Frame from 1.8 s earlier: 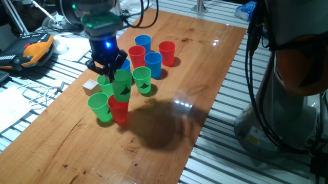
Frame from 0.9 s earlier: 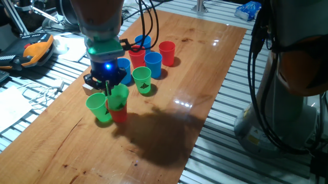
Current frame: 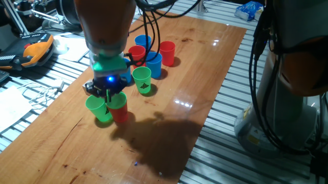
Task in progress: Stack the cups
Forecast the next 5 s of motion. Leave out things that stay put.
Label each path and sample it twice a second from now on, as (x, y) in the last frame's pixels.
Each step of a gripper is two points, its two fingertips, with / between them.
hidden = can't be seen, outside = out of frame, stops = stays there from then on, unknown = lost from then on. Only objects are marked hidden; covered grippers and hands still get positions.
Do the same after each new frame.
green plastic cup: (117, 105) (117, 105) (117, 105) (117, 105) (117, 105) (118, 105) (119, 105) (120, 100) (118, 89) (112, 76) (107, 80)
red plastic cup: (118, 108) (118, 108) (118, 108) (118, 108) (118, 108) (118, 108) (119, 108) (120, 103) (118, 92) (112, 79) (106, 83)
gripper: (106, 100)/(108, 99) (104, 105)/(107, 105) (103, 105)/(108, 104) (101, 105)/(110, 103) (103, 106)/(111, 103) (104, 108)/(112, 105) (108, 107)/(110, 107) (108, 101)/(110, 101) (106, 88)/(107, 87) (100, 70)/(101, 70) (94, 71)/(96, 71)

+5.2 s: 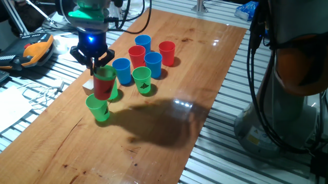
green plastic cup: (105, 81) (102, 85) (102, 89) (103, 94) (104, 100) (102, 103) (98, 103) stops
red plastic cup: (104, 84) (101, 88) (101, 92) (103, 97) (104, 102) (102, 105) (99, 105) stops
gripper: (93, 73)/(94, 73) (92, 75)/(93, 75) (91, 78)/(92, 79) (93, 88)/(94, 88) (94, 92)/(95, 92) (93, 92)/(96, 92) (94, 93)/(96, 93) (94, 95)/(102, 96) (99, 97)/(108, 97) (102, 99)/(110, 99) (106, 101)/(108, 101)

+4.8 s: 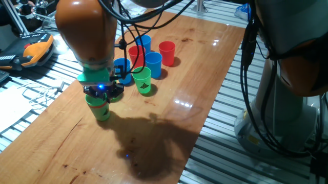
green plastic cup: (98, 104) (96, 105) (99, 92) (100, 66) (97, 56) (101, 66) (103, 70) (104, 74) (107, 81) (109, 80) (107, 82)
red plastic cup: (98, 105) (97, 107) (100, 94) (100, 68) (98, 58) (102, 68) (103, 72) (105, 76) (107, 82) (109, 82) (107, 83)
green plastic cup: (99, 107) (97, 108) (100, 96) (101, 71) (98, 60) (102, 70) (104, 74) (105, 78) (108, 84) (110, 83) (108, 85)
gripper: (105, 101)/(108, 101) (105, 99)/(106, 98) (109, 83)/(111, 83) (109, 62)/(110, 62) (106, 49)/(107, 49) (109, 59)/(110, 59) (111, 64)/(112, 64) (112, 67)/(114, 67) (112, 70)/(114, 70) (109, 73)/(116, 72) (110, 78)/(117, 77)

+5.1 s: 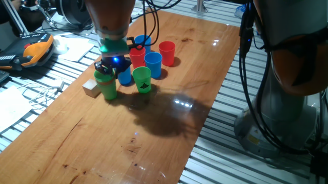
green plastic cup: (106, 82) (106, 80) (110, 69) (114, 55) (114, 49) (114, 50) (115, 53) (115, 55) (117, 56) (117, 58) (118, 62)
red plastic cup: (107, 84) (107, 81) (111, 71) (114, 57) (114, 51) (115, 52) (115, 55) (116, 57) (117, 58) (117, 60) (118, 64)
green plastic cup: (107, 85) (107, 83) (111, 72) (115, 59) (115, 53) (115, 54) (116, 57) (116, 59) (118, 61) (118, 62) (119, 66)
green plastic cup: (108, 87) (108, 85) (112, 75) (115, 61) (115, 56) (116, 57) (117, 59) (117, 61) (118, 63) (119, 65) (120, 69)
gripper: (111, 78)/(116, 77) (113, 75)/(115, 75) (117, 64)/(119, 63) (122, 48)/(123, 47) (121, 43)/(123, 42) (122, 43)/(123, 42) (123, 43)/(124, 42) (121, 47)/(123, 47) (123, 51)/(124, 50) stops

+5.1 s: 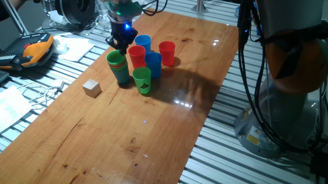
green plastic cup: (142, 80) (142, 80) (142, 80) (142, 80) (142, 80) (142, 80) (142, 79) (142, 76) (142, 70) (144, 53) (146, 41)
gripper: (122, 53)/(124, 53) (123, 50)/(125, 49) (122, 49)/(124, 48) (121, 67)/(128, 64) (122, 76)/(128, 73) (128, 77)/(134, 73) (131, 80)/(136, 76) (133, 78)/(135, 77) (134, 70)/(135, 70) (136, 53)/(136, 52) (138, 39)/(138, 39)

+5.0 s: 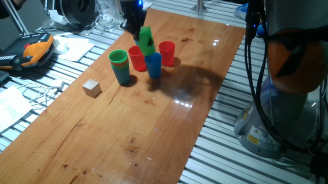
green plastic cup: (146, 41) (148, 46) (150, 51) (152, 55) (153, 59) (154, 63) (154, 63) (154, 62) (152, 54) (154, 49) (156, 45)
blue plastic cup: (153, 65) (153, 65) (153, 65) (153, 65) (153, 65) (153, 65) (153, 65) (154, 64) (152, 56) (154, 52) (156, 47)
gripper: (138, 39)/(138, 39) (141, 45)/(141, 45) (144, 51)/(145, 50) (143, 53)/(145, 52) (141, 59)/(145, 55) (144, 60)/(148, 56) (146, 64)/(150, 60) (148, 63)/(149, 62) (146, 56)/(146, 55) (150, 44)/(151, 43) (150, 44)/(151, 44)

